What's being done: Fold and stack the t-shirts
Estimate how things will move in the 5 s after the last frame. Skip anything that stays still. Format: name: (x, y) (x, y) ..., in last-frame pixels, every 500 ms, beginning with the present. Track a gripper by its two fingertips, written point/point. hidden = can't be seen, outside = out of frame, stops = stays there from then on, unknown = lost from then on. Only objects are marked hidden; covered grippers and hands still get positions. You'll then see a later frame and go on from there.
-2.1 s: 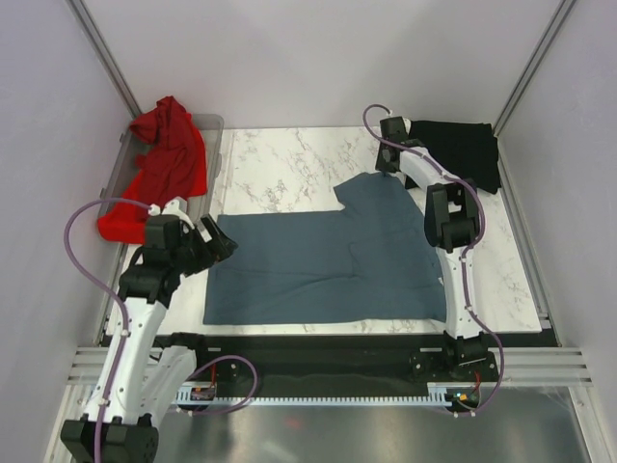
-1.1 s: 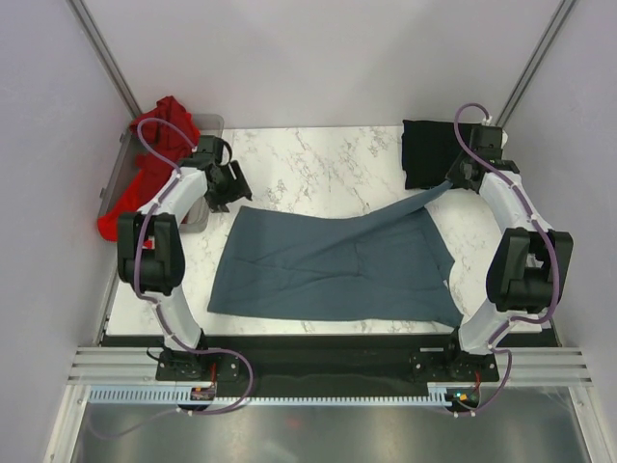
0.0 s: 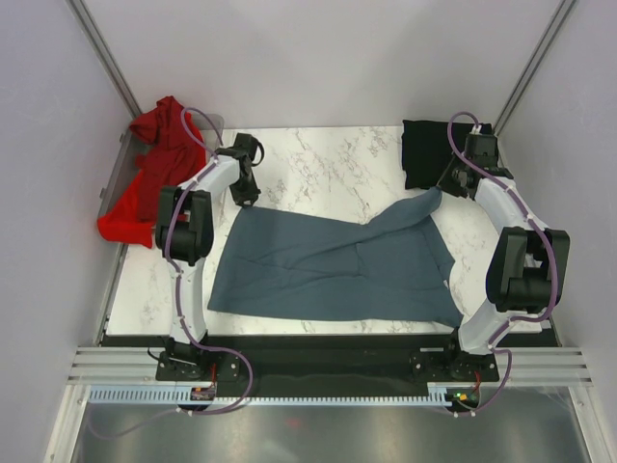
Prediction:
blue-grey t-shirt: (341, 264) (340, 262) (337, 261) (338, 270) (339, 278) (339, 278) (338, 277) (328, 270) (307, 251) (316, 244) (322, 243)
robot's left gripper: (246, 206)/(251, 205) (245, 203)/(245, 203) (229, 204)/(229, 204) (226, 233)/(226, 233) (220, 244)/(220, 244) (216, 254)/(221, 251) (209, 251)/(239, 237) (245, 257)/(275, 253) (251, 283)/(281, 277) (289, 291)/(319, 283) (268, 233)/(296, 220)
robot's right gripper: (440, 187)/(440, 187) (414, 181)/(414, 181) (418, 196)/(418, 196) (424, 232)/(424, 232) (437, 260)/(437, 260) (452, 268)/(456, 275) (433, 248)/(449, 267) (387, 255)/(407, 272) (323, 181)/(341, 193) (312, 150)/(328, 161) (329, 148)/(352, 158)

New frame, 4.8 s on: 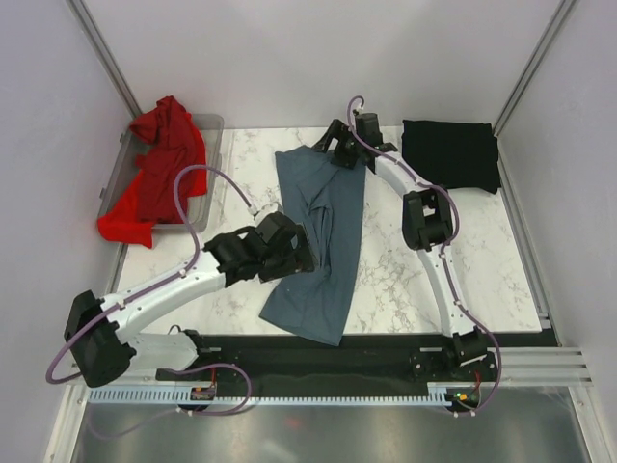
blue-grey t-shirt: (321, 243) (322, 243) (323, 243) (316, 234) (308, 224) (308, 224) (314, 225) (318, 228) (319, 232) (319, 231) (318, 215)
robot's left gripper: (284, 271)/(315, 261) (278, 203)/(304, 193) (276, 200)/(291, 194) (288, 174)/(288, 174) (247, 198)/(270, 185) (225, 248)/(250, 234) (242, 299)/(263, 286) (260, 316)/(279, 307) (279, 313)/(279, 313) (280, 318)/(280, 318) (282, 268)/(282, 268)
robot's right gripper: (314, 149)/(332, 160) (343, 198)/(369, 203) (369, 259)/(394, 265) (369, 269)/(396, 275) (348, 295)/(373, 300) (316, 314)/(331, 316) (336, 315)/(336, 315) (352, 321)/(352, 321) (354, 322)/(354, 322) (357, 327)/(357, 327) (351, 263)/(351, 263)

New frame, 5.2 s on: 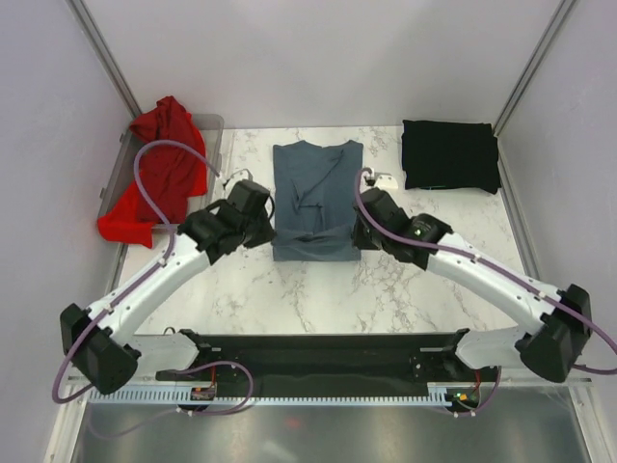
robot's left gripper: (272, 233)/(272, 233) (276, 204)/(276, 204) (268, 196)/(288, 188) (247, 214)/(272, 204) (250, 267)/(273, 257) (257, 258)/(277, 249) (272, 254)/(279, 251) (279, 255)/(280, 255) (280, 256)/(280, 256) (281, 256)/(281, 256) (282, 260)/(282, 260)
robot's right gripper: (355, 236)/(355, 236) (356, 210)/(356, 210) (343, 194)/(366, 195) (348, 202)/(375, 205) (347, 247)/(369, 252) (355, 252)/(355, 252) (355, 253)/(355, 253) (346, 250)/(361, 253) (355, 256)/(368, 259) (360, 260)/(364, 261) (363, 264)/(363, 264)

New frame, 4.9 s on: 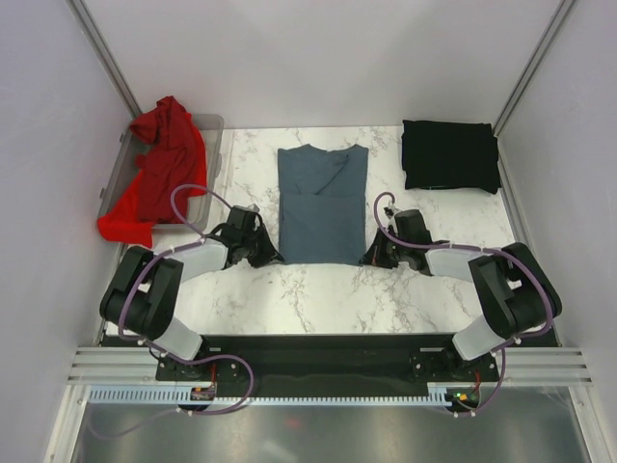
blue-grey t-shirt: (322, 205) (320, 233) (321, 244) (321, 241) (321, 239) stops
robot's left gripper: (282, 259)/(282, 259) (284, 284)/(284, 284) (277, 280)/(277, 280) (274, 248)/(274, 248) (269, 219)/(269, 219) (270, 209)/(270, 209) (252, 188)/(275, 179) (286, 250)/(307, 244) (275, 257)/(296, 252) (251, 236)/(277, 232) (229, 259)/(255, 258)
robot's right gripper: (362, 262)/(362, 262) (368, 280)/(368, 280) (377, 270)/(377, 270) (376, 230)/(376, 230) (368, 209)/(368, 209) (360, 201)/(360, 201) (354, 172)/(377, 176) (339, 242)/(354, 248) (355, 262)/(371, 268) (356, 226)/(379, 231) (353, 215)/(372, 219)

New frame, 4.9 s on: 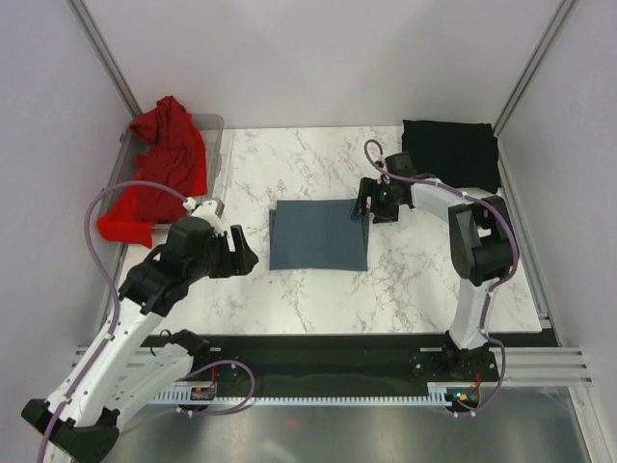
blue-grey t-shirt: (319, 234) (326, 231) (352, 220) (412, 170) (423, 143) (432, 139) (438, 141) (445, 148) stops
robot's right gripper: (353, 217)/(374, 221) (357, 218)/(357, 218) (386, 193)/(386, 193) (429, 137)/(429, 137) (440, 109)/(440, 109) (452, 106)/(452, 106) (468, 107)/(468, 107) (487, 144)/(514, 154) (516, 37)/(548, 63) (379, 226)/(409, 235) (352, 283)/(376, 287)

